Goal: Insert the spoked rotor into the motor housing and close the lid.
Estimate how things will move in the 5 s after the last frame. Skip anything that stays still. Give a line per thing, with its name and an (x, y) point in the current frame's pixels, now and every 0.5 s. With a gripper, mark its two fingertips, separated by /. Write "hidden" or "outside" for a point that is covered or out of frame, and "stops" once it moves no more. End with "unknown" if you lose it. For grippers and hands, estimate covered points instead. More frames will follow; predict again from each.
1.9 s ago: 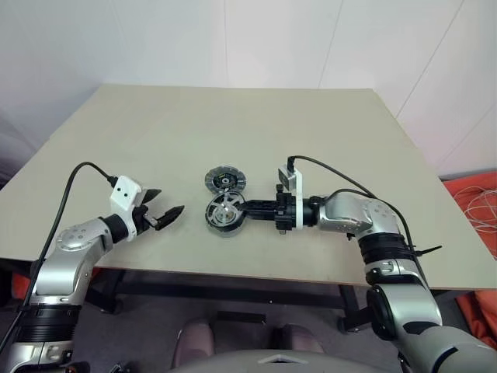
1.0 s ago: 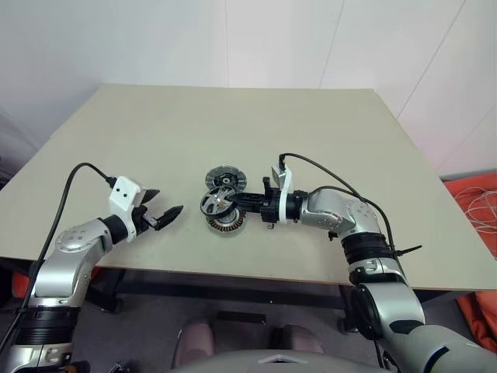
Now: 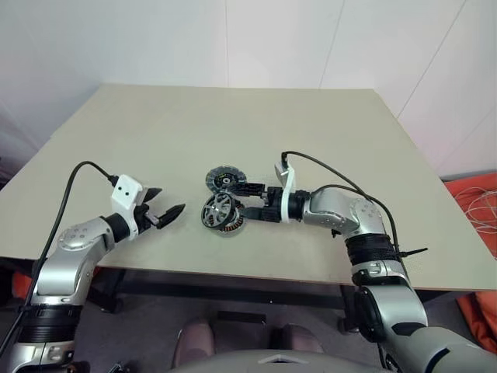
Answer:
left gripper: (163, 189)/(186, 204) (166, 190)/(189, 204) (167, 192)/(189, 207) (166, 193)/(189, 209) (172, 191)/(194, 207) (172, 191)/(194, 208) (172, 192)/(194, 209) (172, 192)/(194, 209) (173, 190)/(194, 207) (170, 193)/(192, 210) (168, 194)/(191, 211)
right gripper: (226, 188)/(237, 211) (259, 194)/(262, 196) (217, 196)/(219, 199) (217, 200)/(220, 203) (232, 207)/(235, 210) (229, 207)/(231, 209) (217, 199)/(219, 201) (231, 210)/(233, 215) (252, 212)/(260, 230) (239, 204)/(261, 229) (235, 205)/(261, 227)

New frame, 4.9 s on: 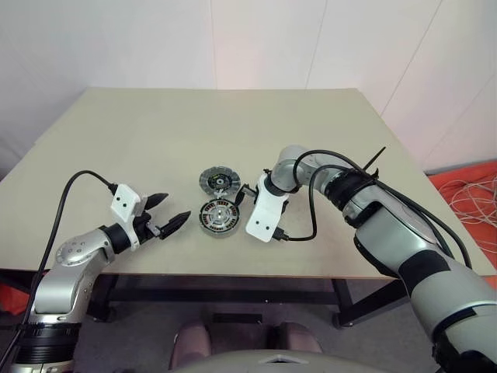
spoked metal rotor: (219, 215) (217, 215) (217, 212) hidden hidden (205, 214) (207, 214) (206, 213) (206, 213) (206, 214) hidden
round grey motor housing: (219, 218) (217, 218) (216, 215) (221, 212) (227, 208) (215, 212) (208, 216) stops
grey hinged housing lid: (220, 181) (217, 181) (231, 183) hidden hidden (232, 187) (233, 191) (230, 193) (224, 192) (213, 195) (206, 212)
left gripper: (169, 194)/(191, 211) (168, 194)/(191, 210) (169, 192)/(193, 209) (172, 190)/(195, 207) (174, 188)/(196, 205) (173, 187)/(195, 204) (165, 189)/(187, 206) (157, 196)/(179, 212) (153, 202)/(176, 219) (151, 207)/(173, 223) (151, 207)/(173, 223)
right gripper: (236, 204)/(262, 227) (232, 209)/(257, 228) (231, 216)/(247, 225) (230, 212)/(242, 221) (228, 208)/(237, 216) (220, 209)/(225, 215) (192, 160)/(195, 164) (230, 154)/(232, 157) (245, 181)/(247, 183) (217, 196)/(219, 198) (209, 207)/(210, 209)

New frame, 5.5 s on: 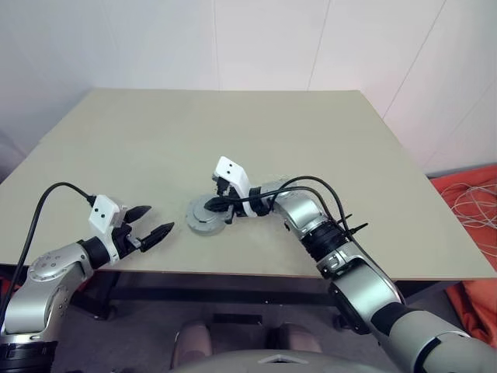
left gripper: (151, 207)/(175, 222) (151, 209)/(174, 225) (151, 210)/(174, 226) (151, 209)/(174, 226) (151, 209)/(174, 225) (151, 210)/(175, 226) (151, 211)/(175, 227) (145, 208)/(169, 223) (165, 204)/(178, 213) (189, 204)/(190, 205) (189, 204)/(191, 205)
right gripper: (203, 205)/(205, 207) (207, 193)/(202, 211) (205, 193)/(199, 220) (204, 197)/(199, 222) stops

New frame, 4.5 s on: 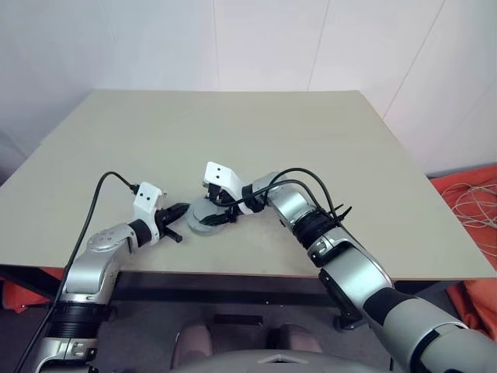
round grey motor housing: (207, 216) (207, 216) (208, 216) (209, 217) (208, 217) (207, 216) (206, 214) (204, 208) (202, 196) (197, 187) (193, 187)
grey hinged housing lid: (207, 213) (207, 213) (208, 213) (209, 213) (208, 213) (207, 212) (206, 210) (204, 204) (201, 192) (196, 183) (192, 184)
left gripper: (189, 204)/(190, 205) (189, 204)/(191, 205) (191, 203)/(193, 205) (193, 202)/(195, 205) (193, 205)/(194, 207) (191, 206)/(193, 208) (178, 201)/(179, 204) (165, 194)/(166, 200) (173, 185)/(175, 199) (178, 183)/(182, 200) (183, 182)/(182, 201)
right gripper: (204, 198)/(199, 222) (205, 198)/(199, 222) (221, 192)/(212, 213) (232, 202)/(234, 214) (222, 210)/(237, 222) (217, 207)/(226, 218) (219, 206)/(224, 214) (218, 201)/(223, 209) (217, 189)/(222, 199) (214, 181)/(219, 191) (210, 182)/(214, 192)

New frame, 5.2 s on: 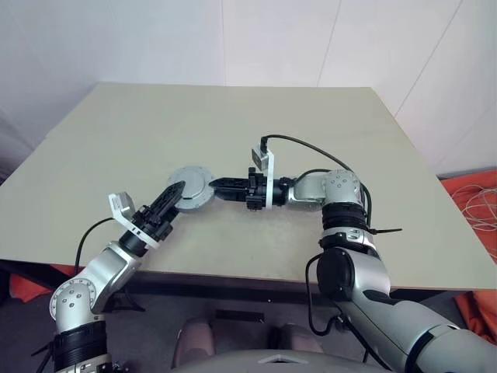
round grey motor housing: (191, 189) (189, 188) (183, 190) (151, 187) (104, 181) (112, 169) (125, 168) (133, 175) (131, 180) (128, 183) (124, 185)
grey hinged housing lid: (190, 186) (189, 186) (183, 188) (151, 185) (104, 180) (112, 167) (125, 166) (133, 173) (131, 177) (128, 180) (124, 182)
left gripper: (185, 181)/(182, 200) (184, 181)/(180, 199) (177, 183)/(175, 200) (144, 179)/(144, 194) (96, 173)/(99, 184) (103, 160)/(106, 173) (116, 159)/(117, 170) (124, 163)/(127, 179) (122, 169)/(134, 188) (143, 174)/(158, 192) (165, 174)/(188, 192)
right gripper: (208, 184)/(213, 194) (206, 180)/(211, 192) (214, 177)/(224, 195) (227, 179)/(239, 193) (235, 180)/(250, 189) (239, 196)/(250, 191) (248, 173)/(238, 201) (245, 177)/(236, 206) (246, 178)/(236, 207) (259, 176)/(248, 203) (276, 173)/(262, 198)

